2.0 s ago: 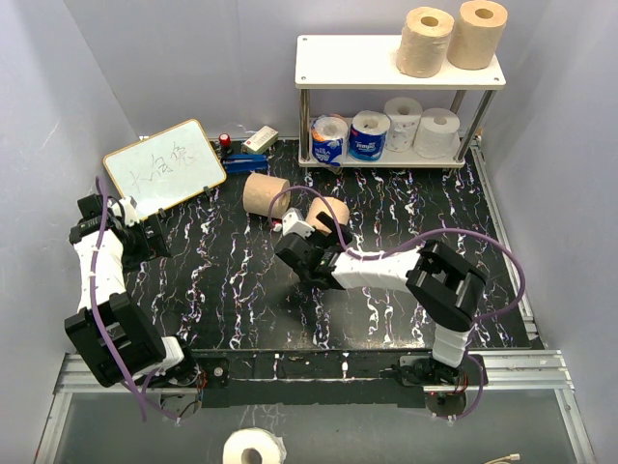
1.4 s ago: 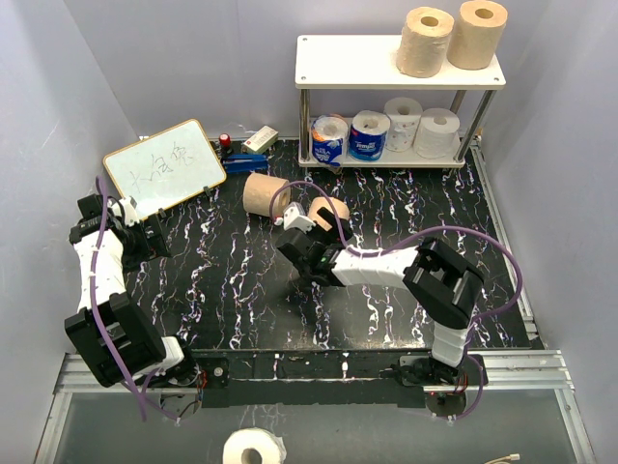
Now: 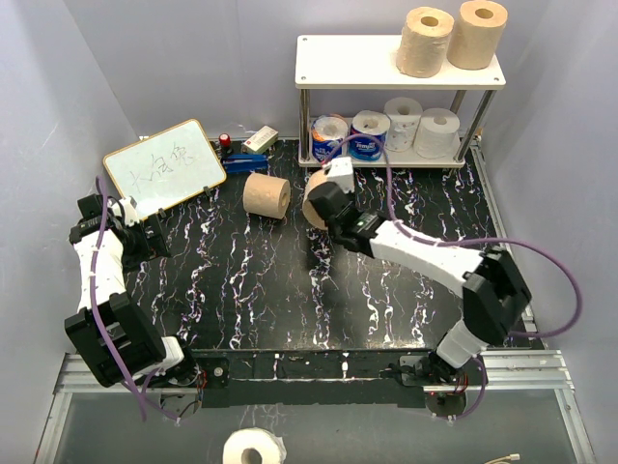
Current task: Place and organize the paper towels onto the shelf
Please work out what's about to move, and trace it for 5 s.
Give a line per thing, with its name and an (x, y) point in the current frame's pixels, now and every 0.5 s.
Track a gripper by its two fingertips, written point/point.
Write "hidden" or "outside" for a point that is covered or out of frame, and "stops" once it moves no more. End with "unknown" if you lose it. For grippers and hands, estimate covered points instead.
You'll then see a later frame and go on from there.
brown paper towel roll: (321, 199) (313, 179) (329, 128) (351, 87) (373, 68) (361, 154) (359, 175) (363, 176) (364, 141) (378, 98) (391, 74)
robot's right gripper: (336, 208)/(340, 207) (324, 189)/(329, 190) (341, 152)/(344, 154) (351, 93)/(353, 97) (359, 93)/(359, 98) (361, 173)/(362, 177) (371, 213)/(371, 217) (367, 212)/(367, 216) (349, 145)/(348, 150) (378, 112)/(376, 117) (394, 82)/(392, 87)

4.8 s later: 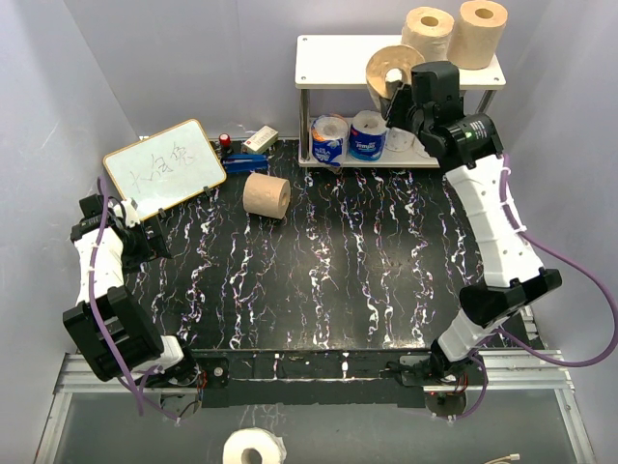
brown paper towel roll: (394, 76) (386, 68) (383, 64) (380, 54) (378, 43) (377, 48) (377, 51) (375, 45) stops
robot's right gripper: (387, 90)/(385, 95) (382, 77)/(380, 82) (375, 74)/(373, 79) (372, 69)/(370, 74) (367, 47)/(364, 52) (368, 67)/(366, 72) (371, 63)/(366, 73) (384, 23)/(368, 64) (318, 133)/(338, 146) (267, 228)/(302, 222) (298, 241)/(330, 233)

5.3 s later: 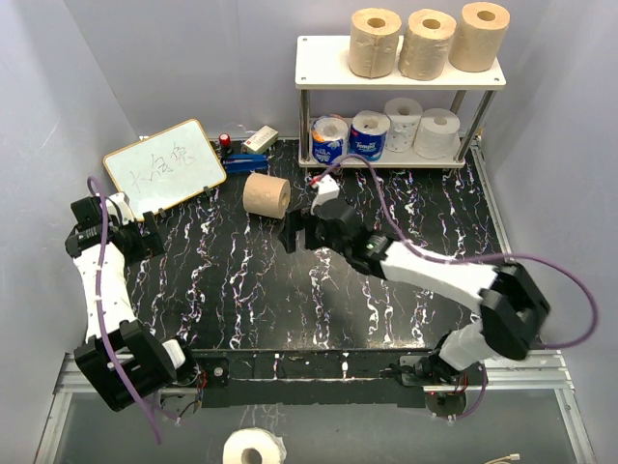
brown paper towel roll: (267, 195) (267, 195) (266, 195) (264, 195) (261, 195) (261, 177) (275, 126) (302, 79) (320, 41) (338, 37) (327, 44)
robot's left gripper: (133, 261)/(165, 250) (134, 265)/(165, 253) (138, 269)/(169, 256) (141, 270)/(171, 257) stops
robot's right gripper: (280, 235)/(309, 226) (264, 232)/(290, 220) (258, 205)/(283, 197) (256, 205)/(279, 199) (266, 200)/(272, 199) (268, 190)/(270, 189) (278, 127)/(281, 124) (298, 108)/(301, 105) (315, 64)/(317, 60) (328, 59)/(330, 55) (320, 67)/(322, 63)

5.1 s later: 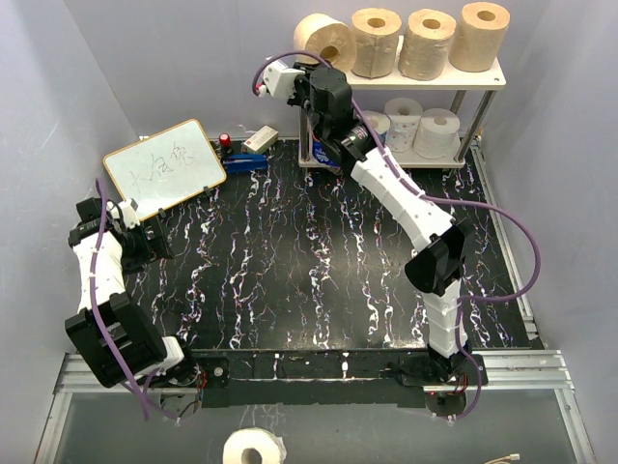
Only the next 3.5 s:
robot's right gripper: (321, 68)/(323, 64) (330, 74)/(331, 71) (330, 66)/(332, 63) (331, 66)/(333, 62) (332, 68)/(336, 60) (335, 64)/(339, 55) (304, 124)/(338, 102) (334, 192)/(371, 195)

